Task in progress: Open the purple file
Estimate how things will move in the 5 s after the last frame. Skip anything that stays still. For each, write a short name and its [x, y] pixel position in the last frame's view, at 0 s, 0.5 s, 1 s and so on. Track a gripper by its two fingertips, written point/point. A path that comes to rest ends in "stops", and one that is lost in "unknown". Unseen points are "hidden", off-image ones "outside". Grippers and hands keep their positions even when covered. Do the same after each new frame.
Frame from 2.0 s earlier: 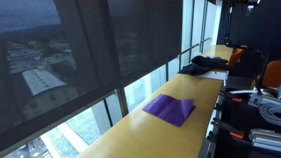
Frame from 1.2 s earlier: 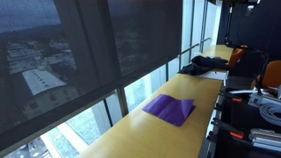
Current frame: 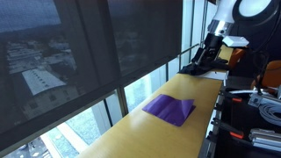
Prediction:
purple file: [169, 110] [169, 110] [169, 110] [169, 110] [169, 110] [169, 110] [168, 113] [165, 111] [167, 106] [172, 103] [174, 99]
gripper: [206, 67]/[196, 69] [197, 85]/[188, 88] [194, 94]/[186, 96] [197, 98]/[190, 101] [195, 99]/[189, 102] [192, 101]/[189, 103] [188, 103]/[188, 103] [185, 99]/[185, 99] [186, 93]/[186, 93] [191, 89]/[191, 89] [191, 88]/[191, 88]

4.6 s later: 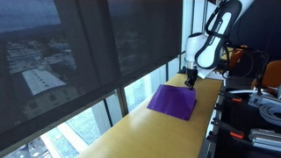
purple file: [173, 103] [174, 98] [175, 94] [174, 93] [169, 94] [167, 96] [166, 98] [166, 98] [166, 99] [166, 100] [165, 107]
gripper: [191, 89]/[191, 89] [190, 86]/[190, 86] [192, 77]/[192, 77] [189, 79]/[189, 79] [183, 83]/[183, 84] [181, 86]/[181, 86] [182, 89]/[181, 89] [182, 89]/[182, 89] [182, 90]/[182, 90] [186, 89]/[182, 94] [187, 86]/[179, 96]

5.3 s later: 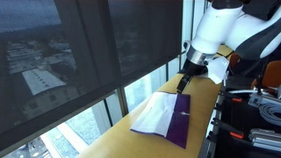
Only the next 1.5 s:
gripper: [186, 81]/[179, 92] [202, 78]/[198, 85] [203, 69]/[200, 72] [202, 68]/[199, 71]

